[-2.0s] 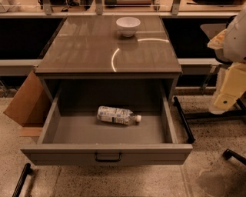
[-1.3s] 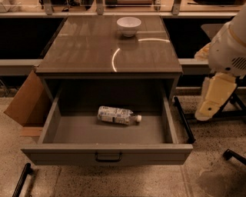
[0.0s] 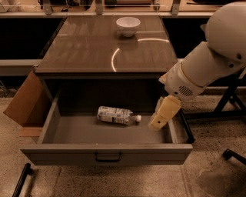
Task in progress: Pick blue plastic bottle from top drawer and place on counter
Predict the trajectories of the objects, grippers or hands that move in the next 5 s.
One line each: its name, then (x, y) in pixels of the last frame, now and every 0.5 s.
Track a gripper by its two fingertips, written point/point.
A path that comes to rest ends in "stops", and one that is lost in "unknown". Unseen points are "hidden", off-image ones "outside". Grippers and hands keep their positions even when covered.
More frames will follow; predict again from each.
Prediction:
clear plastic bottle with label: (118, 116) (118, 116) (118, 116) (118, 116) (118, 116) (118, 116) (118, 116) (117, 117) (114, 121) (119, 116) (123, 112)
robot gripper with yellow fingers: (153, 128)/(160, 80) (149, 130)/(155, 86) (141, 133)/(150, 92) (133, 132)/(144, 95) (125, 130)/(137, 97) (120, 132)/(132, 101) (116, 133)/(127, 103) (113, 132)/(122, 107) (112, 127)/(116, 112) (116, 122)/(120, 108) (120, 118)/(125, 103)

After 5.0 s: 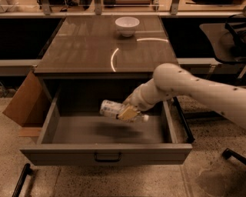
clear plastic bottle with label: (123, 112) (137, 98) (144, 90) (147, 83) (149, 67) (147, 54) (138, 51) (133, 52) stops
robot gripper with yellow fingers: (120, 118)/(125, 103) (134, 104)/(138, 89) (141, 97)/(145, 81) (144, 90)/(149, 74) (146, 74)/(150, 57) (144, 60)/(148, 43) (135, 57)/(138, 41) (130, 57)/(134, 43) (128, 55)/(134, 42) (128, 55)/(135, 41) (124, 58)/(135, 37)

